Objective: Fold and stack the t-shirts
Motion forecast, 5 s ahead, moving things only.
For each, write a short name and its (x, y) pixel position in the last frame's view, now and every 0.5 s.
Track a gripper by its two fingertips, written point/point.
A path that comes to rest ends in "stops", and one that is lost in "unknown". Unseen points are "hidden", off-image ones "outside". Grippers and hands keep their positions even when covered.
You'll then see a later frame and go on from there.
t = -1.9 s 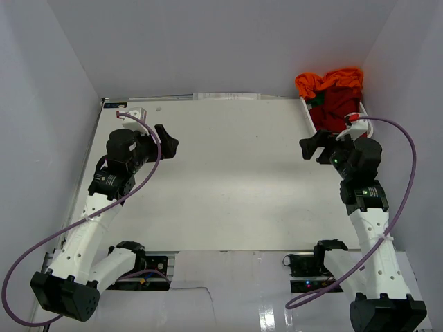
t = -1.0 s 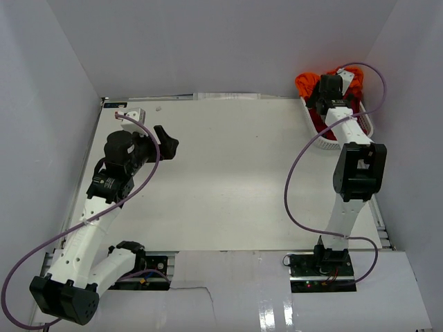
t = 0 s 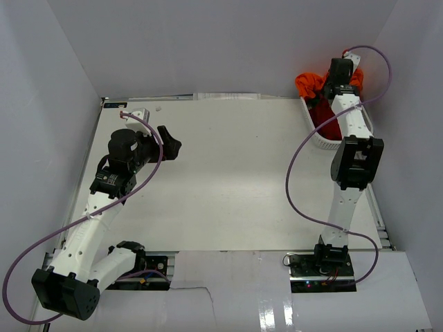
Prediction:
dark red t-shirt: (334, 112) (250, 161) (204, 189) (205, 192) (205, 192) (205, 190) (217, 182) (234, 172) (245, 167) (244, 171) (244, 171)
robot's left gripper: (159, 144)/(180, 143) (155, 143)/(177, 141) (147, 144)/(170, 140) (145, 147)/(167, 139) (135, 150)/(156, 140) (132, 151)/(153, 140) (144, 150)/(164, 141) (178, 150)/(196, 151) (161, 147)/(182, 145) (131, 151)/(147, 136) (121, 157)/(132, 138)
robot's right gripper: (330, 91)/(330, 91) (285, 83)/(287, 82) (255, 176)/(270, 175) (223, 197)/(236, 187) (209, 207)/(218, 198) (199, 188)/(199, 188) (265, 90)/(265, 90) (275, 102)/(275, 102) (274, 116)/(296, 115) (210, 196)/(223, 178) (184, 204)/(191, 185)

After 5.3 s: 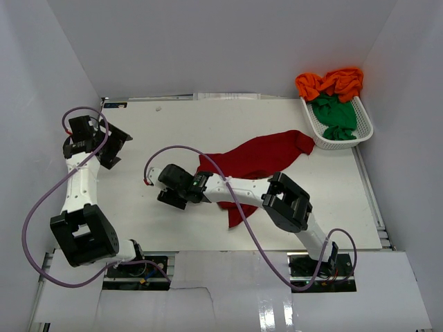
dark red t-shirt: (244, 171) (222, 179) (200, 188) (179, 202) stops
robot's left gripper: (120, 157)/(131, 138) (119, 157)/(131, 138) (117, 156)/(129, 137) (124, 153)/(138, 136) (158, 150)/(176, 141) (191, 167)/(209, 165) (189, 173)/(207, 169) (188, 181)/(206, 177) (183, 182)/(202, 179) (180, 184)/(200, 181) (179, 185)/(199, 182)
robot's right gripper: (178, 200)/(184, 183) (187, 194)/(187, 194) (159, 156)/(159, 156) (263, 160)/(263, 160) (260, 157)/(260, 157) (259, 182)/(276, 180) (256, 187)/(273, 180) (258, 192)/(271, 185) (264, 185)/(277, 180) (267, 179)/(279, 176) (283, 175)/(283, 175)

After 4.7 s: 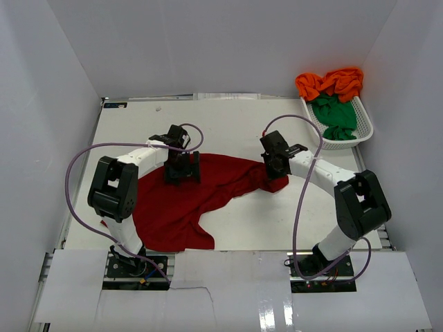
dark red t-shirt: (180, 199) (180, 199) (179, 199) (177, 198) (176, 198) (176, 198) (176, 198) (187, 194) (207, 187) (212, 185) (212, 186)
robot's left gripper: (180, 185)/(200, 182) (179, 185)/(199, 182) (178, 185)/(198, 182) (170, 184)/(190, 180) (170, 184)/(190, 180) (170, 184)/(190, 180) (170, 184)/(190, 180) (176, 185)/(195, 182) (210, 177)/(227, 187) (221, 212)/(235, 231) (207, 215)/(223, 231)
robot's right gripper: (273, 177)/(274, 177) (287, 174)/(290, 174) (275, 175)/(295, 176) (284, 177)/(300, 178) (276, 183)/(288, 185) (277, 181)/(288, 183) (282, 181)/(282, 181) (284, 150)/(284, 150) (287, 107)/(287, 107) (287, 104)/(287, 104) (286, 112)/(286, 112)

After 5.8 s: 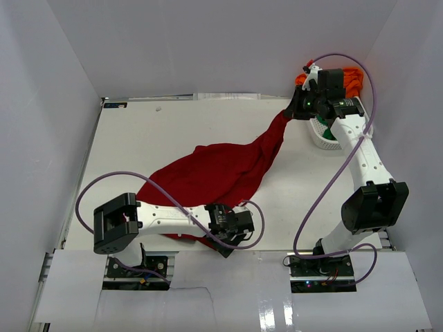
dark red t-shirt: (211, 186) (211, 186) (211, 185) (218, 173) (236, 144) (244, 174) (220, 142) (241, 74) (230, 129) (227, 141) (224, 152)
robot's left gripper: (207, 236)/(223, 251) (209, 238)/(222, 250) (216, 242)/(216, 242) (226, 181)/(226, 181) (149, 121)/(149, 121) (75, 119)/(75, 119) (143, 66)/(143, 66) (118, 42)/(118, 42) (156, 137)/(156, 137) (157, 155)/(157, 155) (162, 192)/(162, 192)
robot's right gripper: (285, 113)/(285, 113) (285, 115)/(285, 115) (285, 115)/(285, 115) (286, 93)/(286, 93) (313, 86)/(313, 86) (384, 127)/(384, 127) (296, 46)/(296, 46) (334, 12)/(334, 12) (295, 137)/(295, 137) (284, 165)/(284, 165) (288, 192)/(288, 192)

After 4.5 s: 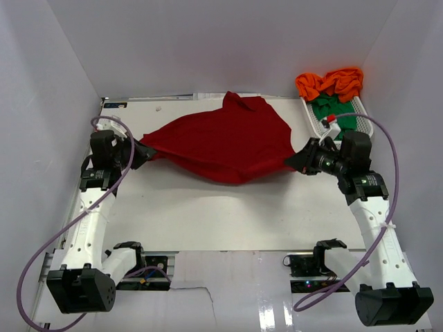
dark red t-shirt: (227, 140) (224, 152) (222, 154) (218, 152) (216, 147) stops
robot's left gripper: (156, 151)/(156, 151) (162, 190)/(162, 190) (158, 207)/(158, 207) (157, 209)/(157, 209) (155, 199)/(155, 199) (154, 197)/(154, 197) (147, 188)/(147, 188) (146, 186)/(146, 186) (145, 180)/(145, 180) stops
robot's right gripper: (285, 160)/(285, 160) (287, 192)/(287, 192) (293, 179)/(293, 179) (287, 139)/(287, 139) (277, 110)/(277, 110) (270, 107)/(270, 107) (267, 108)/(267, 108) (266, 110)/(266, 110) (264, 110)/(264, 110) (260, 109)/(260, 109) (254, 112)/(254, 112)

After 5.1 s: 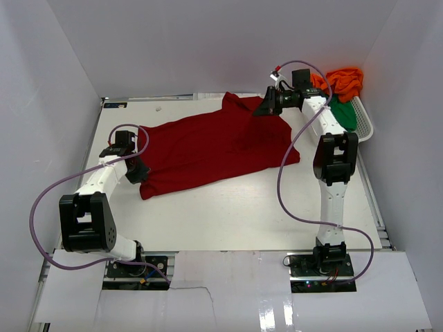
dark red t-shirt: (215, 146) (215, 146) (215, 146) (215, 146) (215, 146) (217, 149) (223, 157) (228, 165) (232, 172) (231, 174) (230, 176)
robot's left gripper: (145, 179)/(145, 179) (145, 179)/(145, 179) (146, 179)/(146, 179) (135, 186)/(152, 175) (141, 176)/(160, 166) (164, 185)/(183, 179) (164, 184)/(184, 181) (162, 189)/(183, 188) (166, 195)/(187, 194) (177, 169)/(198, 167) (183, 165)/(204, 163)
robot's right gripper: (254, 114)/(254, 114) (274, 117)/(274, 117) (259, 113)/(259, 113) (254, 102)/(263, 107) (266, 128)/(283, 129) (275, 148)/(290, 148) (284, 172)/(290, 171) (297, 205)/(311, 203) (290, 176)/(308, 175) (255, 164)/(267, 163) (251, 170)/(260, 169)

